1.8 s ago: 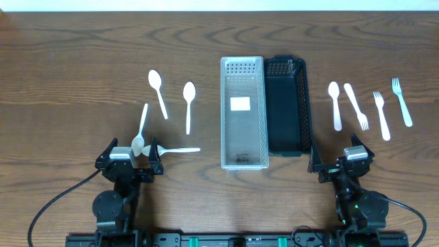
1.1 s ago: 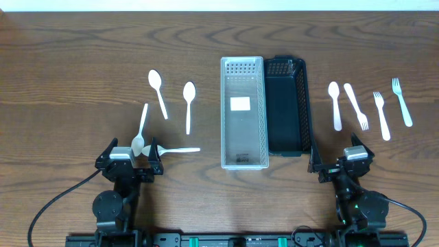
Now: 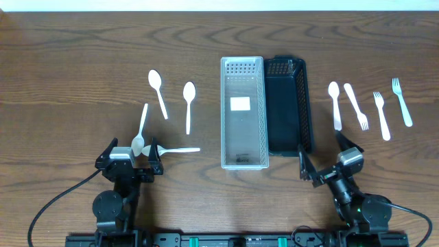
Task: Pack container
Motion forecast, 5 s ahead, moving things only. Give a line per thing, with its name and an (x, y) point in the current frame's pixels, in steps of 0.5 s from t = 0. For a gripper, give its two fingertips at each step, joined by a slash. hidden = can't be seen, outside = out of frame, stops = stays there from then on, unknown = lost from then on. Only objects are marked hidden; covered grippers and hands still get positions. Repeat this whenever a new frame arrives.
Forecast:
robot's right gripper: (299, 146)/(333, 131) (323, 132)/(364, 128) (337, 107)/(379, 105) (333, 93)/(369, 89) (323, 103)/(354, 102) (327, 93)/(358, 95) (324, 96)/(354, 98) (316, 101)/(346, 103) (315, 102)/(345, 104) (320, 102)/(341, 103) (330, 102)/(332, 102)

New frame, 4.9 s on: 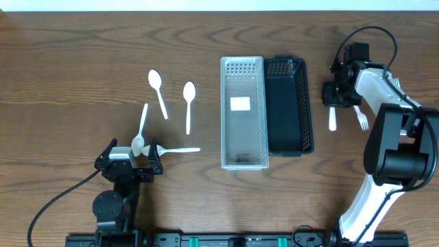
white plastic spoon with wide handle: (332, 106) (334, 95) (335, 61) (300, 82) (290, 104) (287, 117) stops
robot's right gripper: (329, 102)/(332, 102) (337, 86)/(339, 86) (328, 58)/(330, 58) (295, 79)/(298, 79) (280, 94)/(297, 94) (294, 94)/(328, 92) (349, 87)/(383, 84) (344, 94)/(373, 87) (339, 103)/(368, 98) (338, 110)/(367, 105) (339, 110)/(368, 105)

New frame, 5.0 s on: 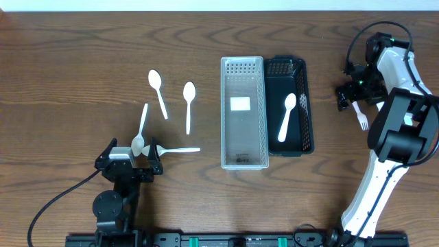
white plastic fork: (357, 107) (355, 108) (359, 93) (325, 99) (292, 106) (276, 109) stops
robot's right gripper: (339, 110)/(368, 105) (355, 107)/(356, 107) (355, 89)/(356, 89) (305, 66)/(306, 66) (286, 85)/(296, 85) (290, 86)/(323, 84) (358, 88)/(391, 85) (369, 109)/(402, 108) (365, 117)/(396, 115) (367, 114)/(393, 112) (365, 115)/(392, 114)

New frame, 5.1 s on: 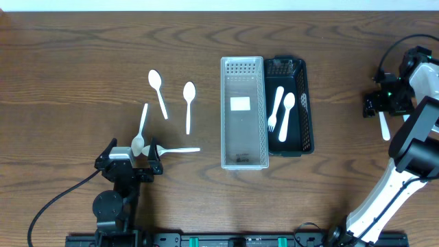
white plastic fork: (381, 116) (379, 117) (382, 85) (327, 67) (298, 96) (293, 114) stops
light blue plastic fork: (402, 102) (402, 102) (402, 102) hidden (402, 102) (402, 102) (402, 102) (402, 102) (402, 102) (401, 100) (398, 91)
robot's right gripper: (364, 116)/(392, 115) (378, 117)/(379, 117) (380, 78)/(380, 78) (320, 57)/(320, 57) (291, 89)/(299, 89) (315, 86)/(349, 85) (391, 81)/(429, 77) (397, 94)/(432, 92) (386, 103)/(418, 102) (385, 107)/(412, 106) (397, 106)/(400, 106)

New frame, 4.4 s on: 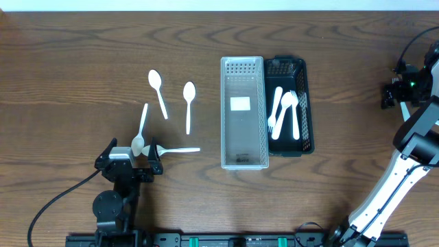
light blue plastic fork: (402, 102) (399, 93) (396, 84) (343, 61) (296, 70) (281, 101) (279, 111) stops
robot's left gripper: (117, 140)/(153, 139) (117, 140)/(153, 139) (117, 140)/(153, 139) (117, 140)/(153, 139) (117, 140)/(153, 139) (117, 140)/(153, 139) (117, 140)/(153, 139) (117, 140)/(153, 139) (117, 140)/(153, 139) (122, 140)/(158, 139) (133, 120)/(166, 114)
robot's right gripper: (383, 107)/(413, 106) (397, 106)/(400, 106) (392, 85)/(396, 85) (336, 60)/(339, 60) (291, 69)/(294, 69) (272, 87)/(300, 86) (312, 62)/(344, 66) (389, 69)/(424, 83) (381, 80)/(414, 93) stops

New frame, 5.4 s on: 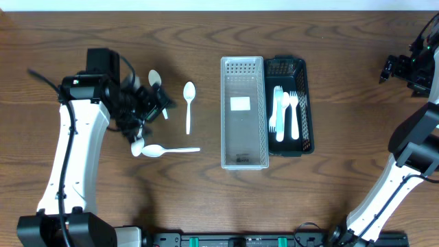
robot's left gripper: (150, 138)/(173, 111) (140, 150)/(144, 116) (153, 160)/(156, 128) (169, 164)/(174, 134) (169, 166)/(176, 137) (168, 166)/(174, 138) (169, 166)/(174, 137) (168, 166)/(173, 143) (170, 160)/(171, 150) (170, 157)/(171, 152) (169, 155)/(169, 155)

